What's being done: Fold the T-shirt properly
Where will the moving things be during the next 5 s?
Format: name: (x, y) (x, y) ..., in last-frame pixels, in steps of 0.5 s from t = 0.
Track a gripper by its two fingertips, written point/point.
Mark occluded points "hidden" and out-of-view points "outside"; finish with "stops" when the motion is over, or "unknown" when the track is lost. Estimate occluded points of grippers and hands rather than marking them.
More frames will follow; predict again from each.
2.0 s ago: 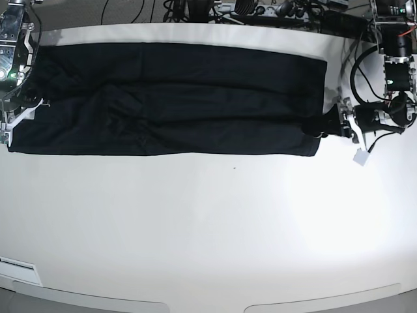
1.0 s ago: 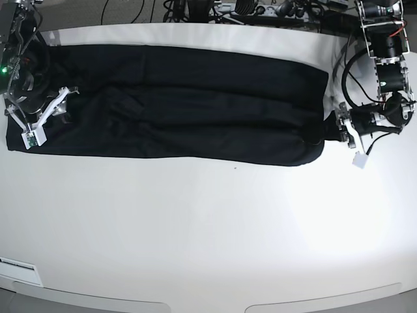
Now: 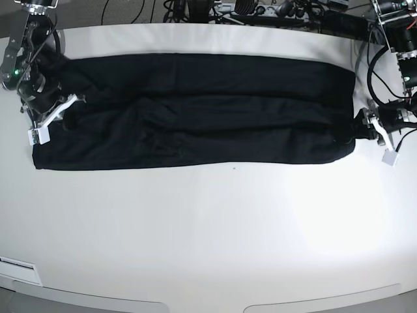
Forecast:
black T-shirt: (191, 111) (174, 120) (156, 118) (152, 115) (155, 114) stops
robot's left gripper: (335, 137)/(334, 137) (302, 158)/(301, 156) (231, 145)/(230, 144) (208, 149)/(207, 147) (201, 158)/(189, 143) (271, 158)/(270, 158) (225, 119)/(225, 119) (255, 146)/(237, 138) (267, 149)/(244, 140) (271, 150)/(248, 142) (259, 144)/(258, 144)
robot's right gripper: (78, 118)/(78, 118) (82, 123)/(81, 123) (82, 121)/(82, 121) (84, 121)/(83, 121) (95, 115)/(92, 116) stops

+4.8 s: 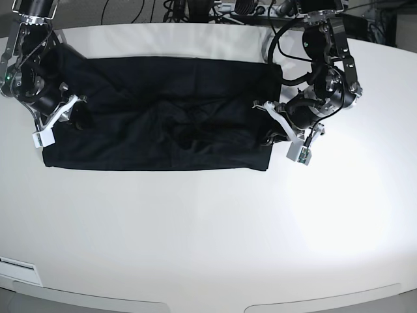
black T-shirt: (156, 113) (156, 113) (156, 113) (156, 113) (156, 115) (156, 115) (155, 115) (156, 114) (144, 111) (147, 111) (150, 112)
robot's left gripper: (259, 144)/(258, 144) (271, 147)/(251, 140) (272, 145)/(250, 137) (257, 142)/(255, 141) (258, 145)/(255, 144) (265, 150)/(247, 141) (253, 145)/(252, 144) (248, 138)/(247, 137) (202, 110)/(202, 109) (200, 108)/(199, 108) (273, 147)/(264, 141)

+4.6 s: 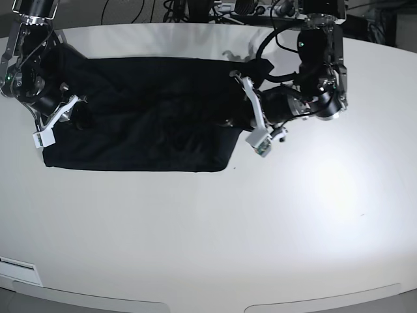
black T-shirt: (147, 112) (150, 112) (153, 113) stops
robot's left gripper: (211, 119)/(210, 118) (276, 149)/(264, 141) (262, 139)/(250, 130) (270, 145)/(256, 137) (266, 137)/(253, 130) (255, 136)/(250, 133) (258, 139)/(242, 127) (255, 144)/(239, 131) (268, 144)/(250, 132) (264, 140)/(247, 129) (261, 143)/(245, 131)

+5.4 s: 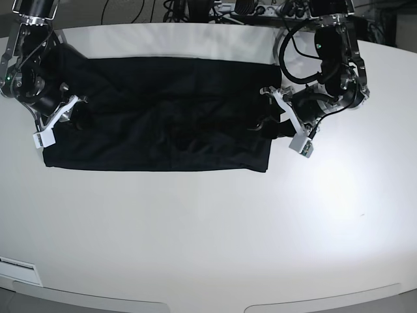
black T-shirt: (156, 113) (157, 113) (158, 113) (158, 112) (158, 111) (159, 111) (159, 111) (161, 112) (166, 115) (170, 117) (169, 119)
robot's left gripper: (261, 137)/(245, 127) (242, 127)/(227, 114) (223, 114)/(222, 113) (216, 105)/(215, 104) (195, 86)/(188, 71) (204, 113)/(204, 112) (181, 87)/(176, 63) (212, 124)/(212, 124) (236, 128)/(235, 128) (249, 129)/(249, 129) (249, 129)/(248, 129)
robot's right gripper: (97, 115)/(93, 116) (99, 114)/(95, 115) (99, 114)/(95, 115) (99, 114)/(95, 115) (99, 114)/(95, 115) (99, 114)/(96, 115) (99, 114)/(96, 115) (99, 114)/(96, 115) (106, 129)/(94, 133) (62, 122)/(46, 119) (131, 113)/(121, 116)

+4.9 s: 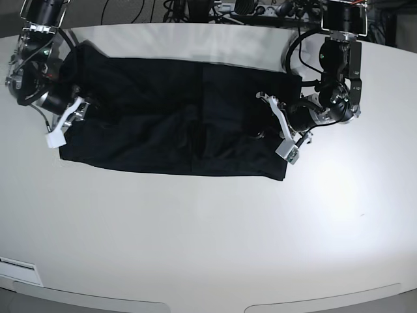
black T-shirt: (171, 117) (158, 124) (145, 131) (142, 136) (175, 131) (187, 122) (193, 122) (194, 122) (194, 122) (202, 122) (207, 122)
robot's left gripper: (249, 129)/(248, 129) (243, 128)/(238, 123) (242, 131)/(233, 119) (240, 122)/(231, 111) (240, 122)/(231, 111) (241, 124)/(232, 113) (252, 141)/(243, 129) stops
robot's right gripper: (116, 114)/(105, 115) (110, 125)/(108, 126) (48, 151)/(45, 151) (120, 159)/(117, 160) (167, 154)/(161, 158) (221, 113)/(208, 133) (236, 115)/(231, 124) (239, 119)/(222, 142) (238, 104)/(221, 130) (260, 88)/(251, 119) (250, 137)/(240, 158)

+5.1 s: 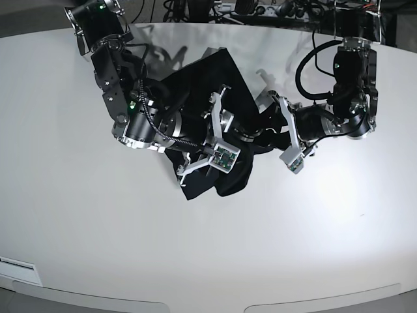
black T-shirt: (207, 122) (205, 121) (207, 122) (209, 120) (212, 119) (215, 119) (218, 119) (218, 119) (219, 120) (220, 122) (232, 126)
robot's left gripper: (252, 142)/(243, 130) (257, 143)/(248, 131) (318, 189)/(306, 182) (311, 164)/(300, 157) (311, 164)/(300, 157) (310, 164)/(299, 157) (310, 164)/(299, 157) (298, 148)/(296, 146) (209, 77)/(209, 76) (203, 58)/(202, 58) (235, 65)/(235, 65)
robot's right gripper: (254, 137)/(244, 158) (265, 86)/(255, 112) (265, 104)/(264, 105) (252, 134)/(251, 136) (266, 113)/(256, 137) (247, 147)/(246, 148) (307, 131)/(306, 133) (234, 169)/(233, 170) (204, 188)/(204, 189) (188, 191)/(188, 192) (178, 154)/(177, 155)

